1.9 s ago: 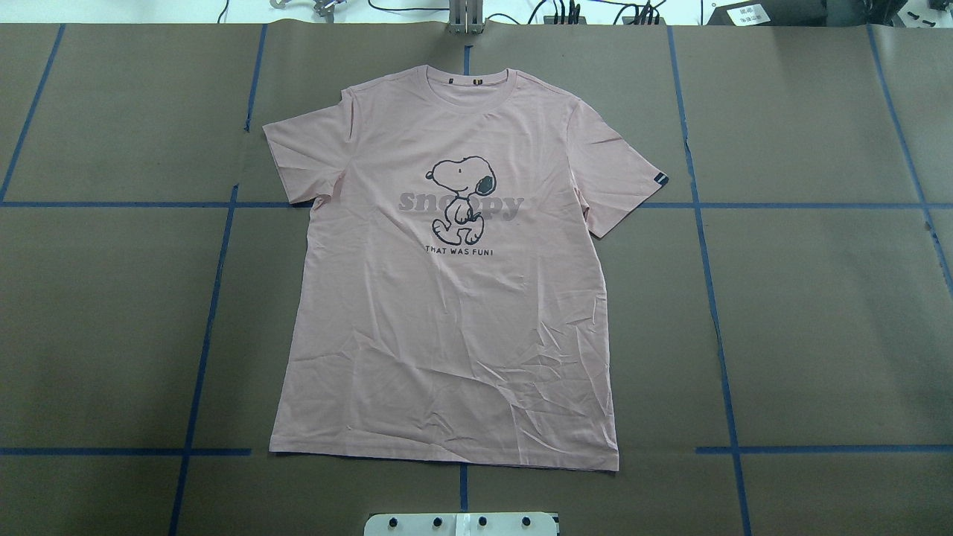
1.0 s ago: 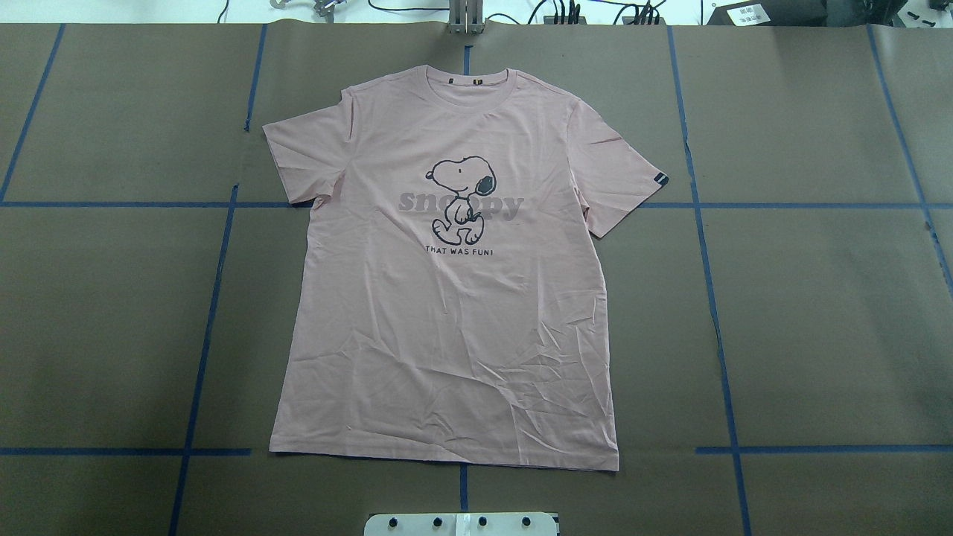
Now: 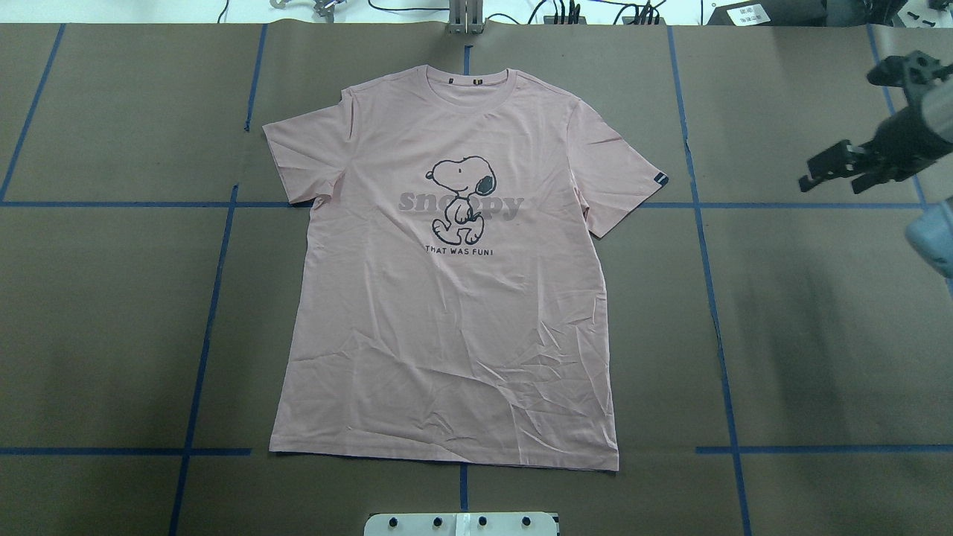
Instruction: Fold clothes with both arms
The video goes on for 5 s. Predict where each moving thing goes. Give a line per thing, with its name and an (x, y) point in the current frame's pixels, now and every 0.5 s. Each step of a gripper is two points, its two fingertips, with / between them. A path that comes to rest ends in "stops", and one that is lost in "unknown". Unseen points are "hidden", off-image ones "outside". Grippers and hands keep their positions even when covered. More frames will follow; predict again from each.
robot's right gripper: (798, 188)/(847, 190) (664, 166)/(712, 176) (650, 161)/(684, 170) (650, 164)/(682, 172) (646, 169)/(677, 177) (655, 174)/(664, 177) (644, 163)/(645, 163) (582, 155)/(583, 156) (539, 144)/(541, 145) (519, 123)/(540, 134) (529, 137)/(575, 162)

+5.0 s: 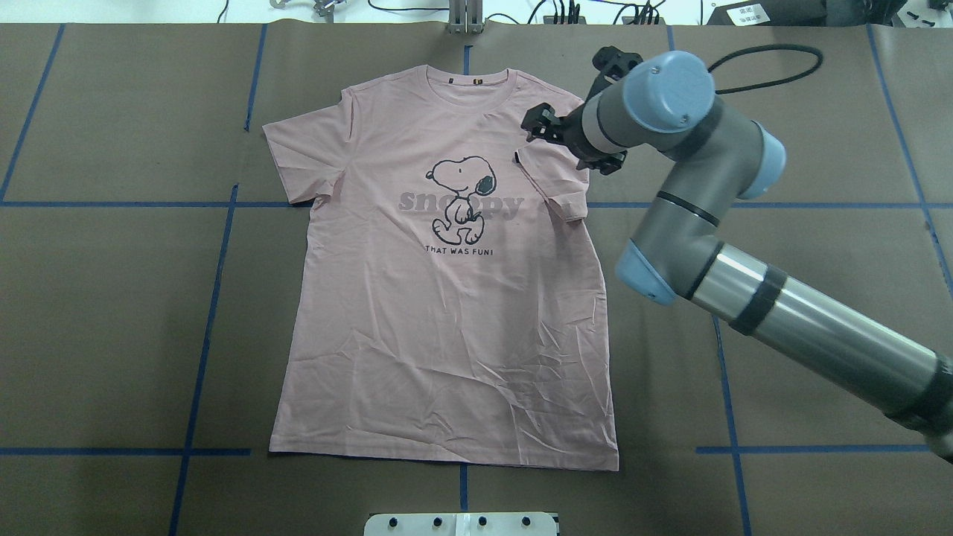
robot's left gripper: outside (175, 157)/(222, 155) (247, 161)/(288, 160) (241, 145)/(281, 145) (247, 115)/(286, 115) (251, 117)/(286, 118) (255, 123)/(287, 123) (259, 124)/(289, 125) (272, 125)/(281, 126) (293, 113)/(293, 113) (345, 123)/(346, 123)
robot's right gripper: (535, 141)/(580, 166) (617, 200)/(664, 226) (632, 208)/(678, 234) (631, 207)/(678, 233) (631, 207)/(678, 233) (630, 207)/(677, 233) stops

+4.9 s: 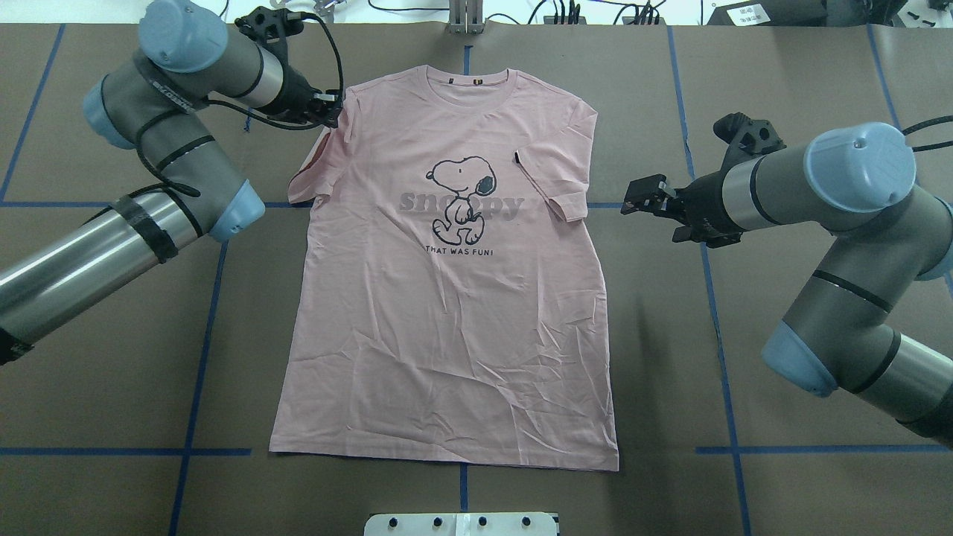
robot's left gripper: (333, 120)/(334, 120) (367, 113)/(368, 113) (359, 113)/(362, 113) (323, 138)/(352, 134) (298, 174)/(328, 170) (297, 179)/(327, 175) (300, 186)/(331, 181) (301, 188)/(333, 183) (303, 192)/(335, 187) (305, 193)/(337, 187) (319, 257)/(353, 246)
robot's right gripper: (625, 210)/(672, 235) (620, 215)/(668, 240) (609, 218)/(656, 242) (576, 264)/(623, 286) (547, 378)/(592, 400) (555, 414)/(597, 436) (570, 439)/(612, 463) (589, 452)/(625, 474) (612, 460)/(621, 465) (618, 463)/(618, 463) (627, 466)/(627, 467)

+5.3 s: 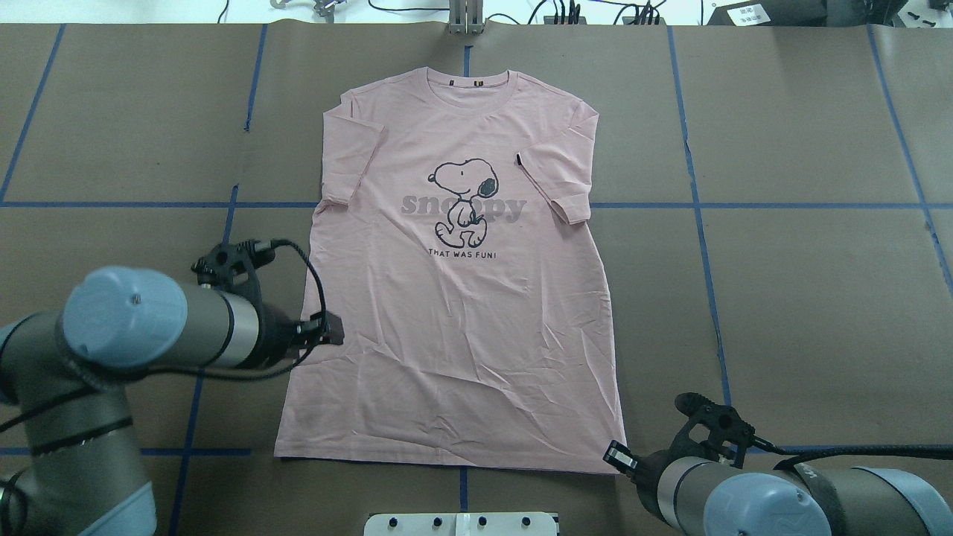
pink Snoopy T-shirt: (459, 280) (459, 280) (459, 280) (459, 280) (459, 280) (464, 298) (468, 300) (468, 274) (468, 234) (468, 224) (468, 216)
robot's left gripper: (301, 346)/(340, 334) (268, 441)/(306, 427) (266, 458)/(303, 444) (266, 458)/(299, 445) (285, 451)/(285, 450) (300, 475)/(301, 475) (289, 495)/(289, 495) (309, 359)/(310, 359) (307, 232)/(307, 232) (302, 181)/(302, 181) (294, 163)/(294, 163)
robot's right gripper: (628, 467)/(628, 467) (628, 467)/(629, 467) (626, 466)/(627, 467) (627, 466)/(628, 466) (627, 466)/(628, 466) (633, 488)/(634, 488) (652, 480)/(652, 480) (629, 363)/(630, 364) (636, 258)/(637, 259) (639, 187)/(640, 188) (651, 149)/(652, 150)

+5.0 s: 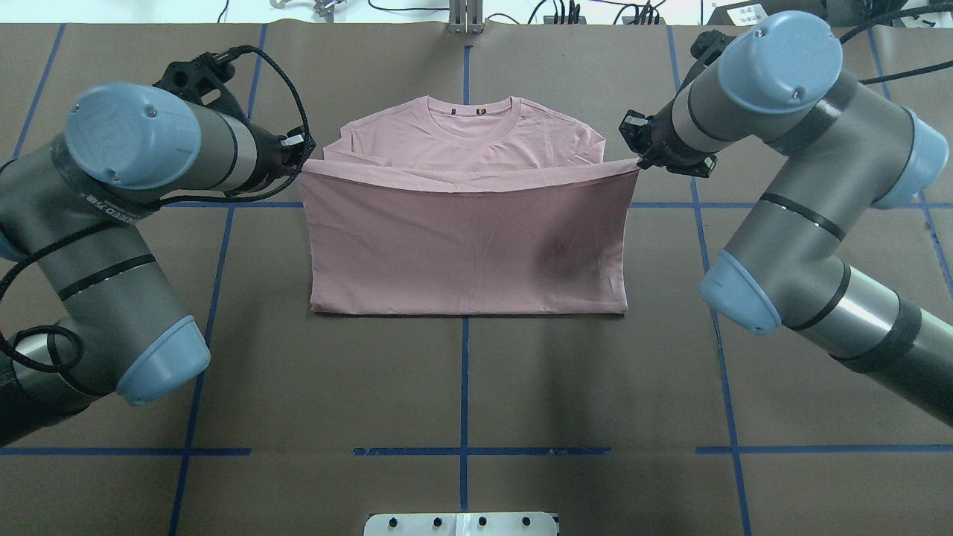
robot's left gripper: (294, 162)/(294, 162) (292, 140)/(292, 140) (308, 125)/(308, 125) (317, 127)/(318, 126) (327, 127)/(328, 126) (324, 128)/(327, 127) (323, 129)/(329, 125) (317, 134)/(324, 130) (324, 132)/(333, 126) (314, 133)/(343, 113) (299, 137)/(336, 110)
robot's right gripper: (652, 148)/(653, 148) (640, 122)/(641, 122) (626, 117)/(627, 117) (619, 135)/(620, 135) (616, 147)/(617, 147) (614, 148)/(615, 149) (609, 139)/(610, 140) (605, 100)/(630, 112) (611, 131)/(658, 160) (605, 226)/(648, 257) (597, 277)/(630, 300)

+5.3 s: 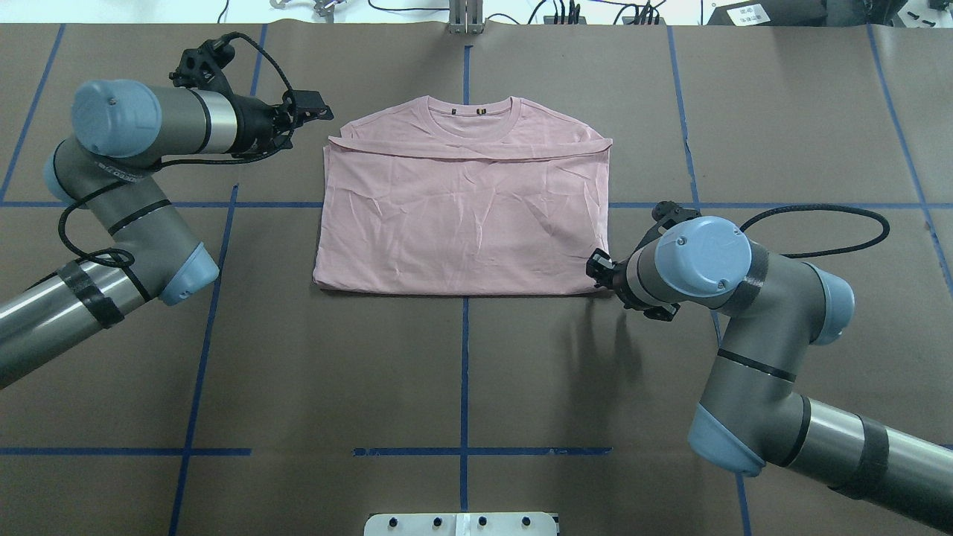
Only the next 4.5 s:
robot's right gripper: (599, 284)/(627, 303) (599, 288)/(623, 304) (609, 290)/(610, 291) (613, 285)/(613, 285) (637, 333)/(637, 333) (622, 312)/(631, 319) (599, 270)/(626, 291) (598, 268)/(625, 288) (606, 277)/(613, 283) (608, 302)/(609, 303)

